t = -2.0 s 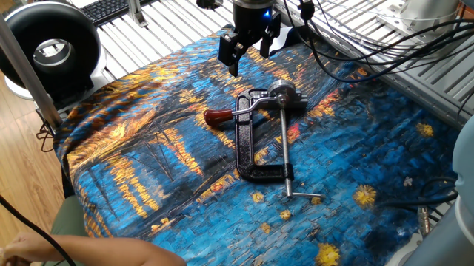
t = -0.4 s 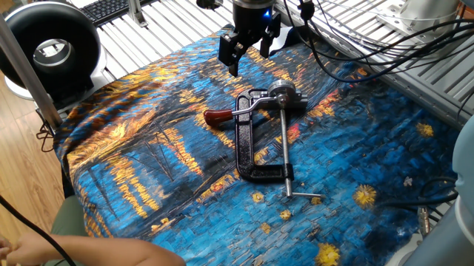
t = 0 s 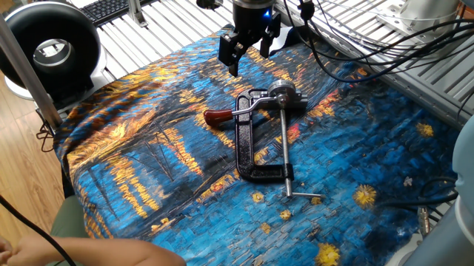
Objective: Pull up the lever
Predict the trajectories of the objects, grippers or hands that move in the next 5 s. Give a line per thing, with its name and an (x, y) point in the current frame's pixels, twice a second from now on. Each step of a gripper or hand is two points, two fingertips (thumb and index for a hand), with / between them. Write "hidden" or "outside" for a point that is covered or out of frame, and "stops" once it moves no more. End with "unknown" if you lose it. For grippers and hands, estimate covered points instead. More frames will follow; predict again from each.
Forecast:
hand on the right: (11, 250)/(4, 259) (9, 246)/(3, 254) (8, 242)/(2, 250) (11, 243)/(7, 253) (13, 245)/(8, 254) (14, 245)/(9, 254) (15, 245)/(10, 255) (10, 241)/(7, 251) (13, 244)/(8, 254) (16, 246)/(11, 256) (24, 239)/(20, 249)
gripper: (234, 74)/(262, 58) (248, 70)/(249, 70) (253, 67)/(253, 67) (254, 67)/(254, 66) (252, 67)/(253, 67) (251, 69)/(252, 68) (250, 67)/(250, 67) (248, 69)/(248, 69) (258, 65)/(258, 65) (253, 66)/(253, 65) (235, 73)/(235, 73)

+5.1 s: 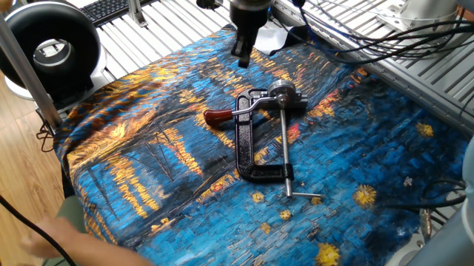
hand on the right: (26, 238)/(22, 248) (47, 232)/(55, 227) (51, 222)/(67, 214) (108, 203)/(131, 191) (220, 181)/(247, 163) (215, 179)/(240, 163) (212, 177)/(237, 161) (211, 174)/(233, 160) (212, 174)/(233, 160) (213, 169)/(236, 154) (215, 160)/(240, 141)
gripper: (241, 68)/(241, 68) (244, 62)/(245, 61) (230, 69)/(236, 57) (207, 79)/(211, 67) (200, 92)/(203, 79) (204, 100)/(206, 86) (209, 104)/(210, 88) (207, 114)/(208, 97) (207, 119)/(207, 103) (206, 124)/(207, 107) (208, 124)/(209, 112)

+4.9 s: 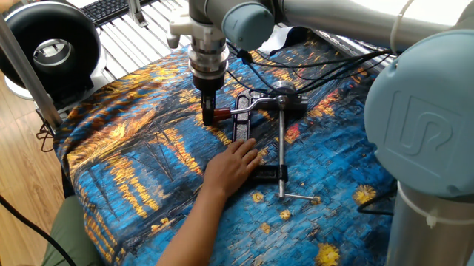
metal lever with red handle: (258, 102) (258, 102) (260, 101) (262, 100) (264, 98) (268, 95) (272, 93) stops
gripper: (207, 125)/(208, 109) (208, 123)/(209, 114) (208, 120)/(209, 113) (211, 111)/(212, 106) (215, 100)/(216, 96) (226, 90)/(227, 87) (237, 80)/(238, 79) (245, 75)/(246, 72) (240, 82)/(245, 66) (232, 89)/(240, 68) (229, 92)/(238, 70)

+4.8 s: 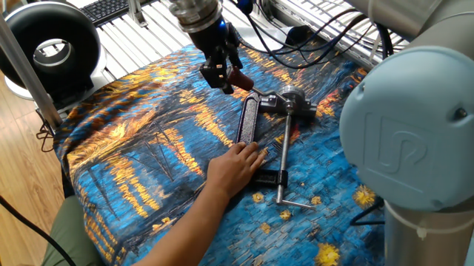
metal lever with red handle: (272, 92) (271, 91) (271, 91) (271, 91) (271, 91) (272, 90) (274, 89) (279, 87) (284, 85) (287, 84) (290, 83)
gripper: (229, 92)/(238, 69) (226, 92)/(235, 70) (215, 91)/(223, 71) (208, 88)/(209, 85) (215, 89)/(215, 88) (223, 88)/(223, 88) (232, 85)/(232, 85) (243, 78)/(243, 78) (257, 70)/(257, 70) (269, 66)/(269, 65) (278, 72)/(278, 72)

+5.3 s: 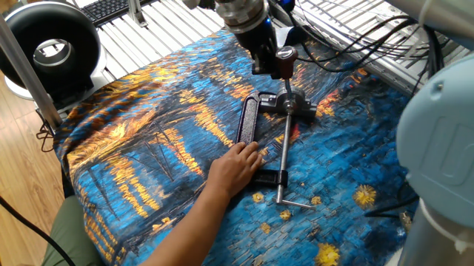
metal lever with red handle: (291, 83) (293, 83) (296, 83) (298, 85) (302, 87) (305, 89) (305, 89) (304, 90) stops
gripper: (284, 77)/(284, 76) (290, 79)/(290, 79) (294, 84)/(294, 83) (296, 88)/(296, 88) (301, 91)/(301, 91) (302, 92)/(302, 92) (271, 93)/(271, 92) (221, 89)/(221, 89) (202, 81)/(203, 81) (207, 79)/(207, 79) (202, 81)/(203, 81)

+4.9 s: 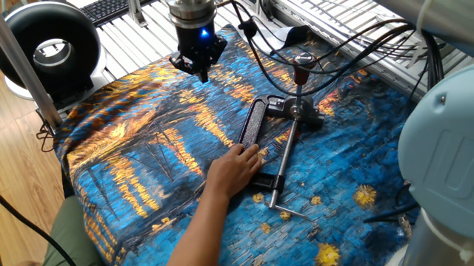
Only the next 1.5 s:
hand on the right: (217, 162)/(241, 145) (217, 162)/(241, 145) (217, 162)/(241, 145) (195, 160)/(215, 144)
gripper: (204, 80)/(204, 80) (195, 84)/(195, 84) (192, 82)/(192, 82) (196, 83)/(196, 83)

